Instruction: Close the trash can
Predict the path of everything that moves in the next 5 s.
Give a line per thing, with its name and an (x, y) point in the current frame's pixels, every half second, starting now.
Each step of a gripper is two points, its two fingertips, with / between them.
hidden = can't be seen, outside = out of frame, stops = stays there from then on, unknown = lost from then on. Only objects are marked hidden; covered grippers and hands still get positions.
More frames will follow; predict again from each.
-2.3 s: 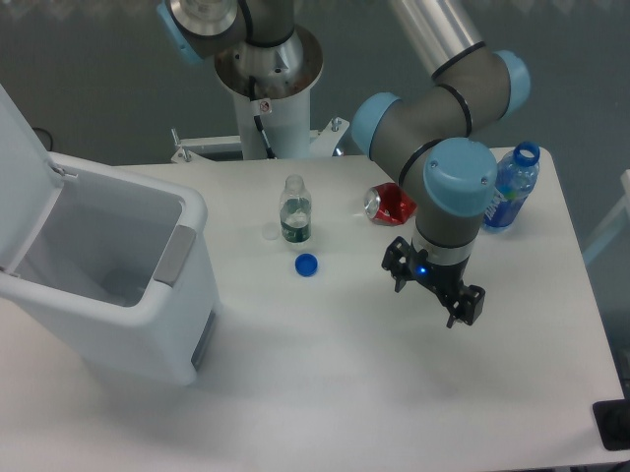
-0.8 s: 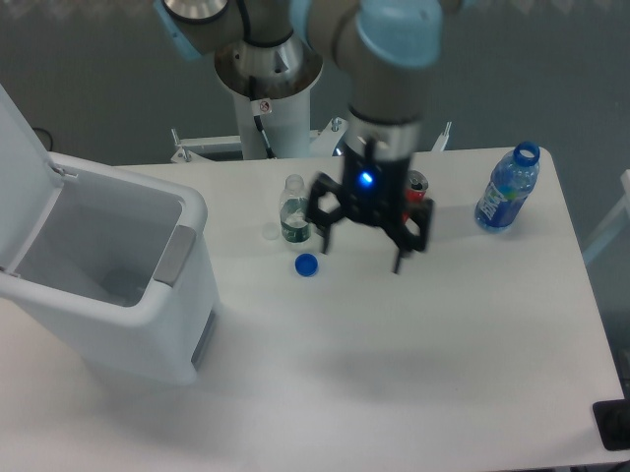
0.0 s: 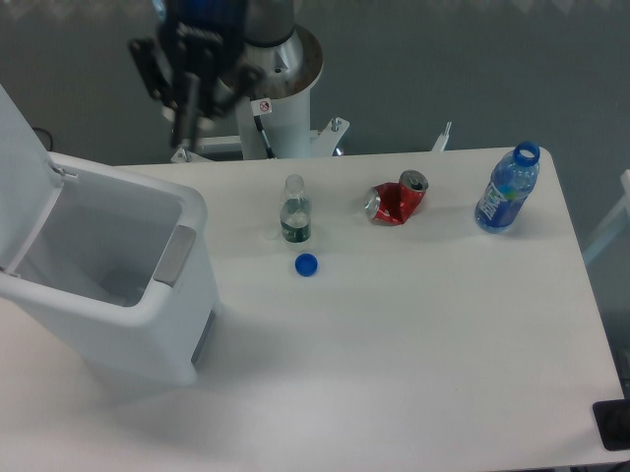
white trash can lid: (12, 181) (12, 181) (12, 181) (12, 181) (12, 181) (12, 181) (14, 180) (22, 184) (38, 197) (55, 210) (67, 219)
gripper: (181, 143)/(173, 141) (58, 62)/(57, 62) outside outside outside outside outside outside (50, 155)/(50, 155) (84, 190)/(84, 190) (116, 215)/(116, 215)

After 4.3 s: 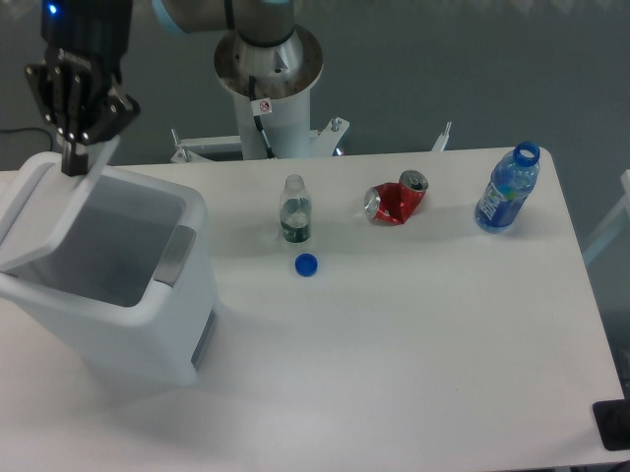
white trash can lid: (50, 206) (62, 215) (72, 223) (76, 226) (80, 229) (83, 231) stops
gripper: (75, 173)/(75, 173) (102, 209)/(102, 209) (130, 221)/(130, 221) (138, 236)/(138, 236) (139, 242)/(139, 242) (141, 247)/(141, 247) (144, 252)/(144, 252) (145, 255)/(145, 255) (172, 244)/(108, 213) (317, 249)/(245, 230) (445, 272)/(378, 255)

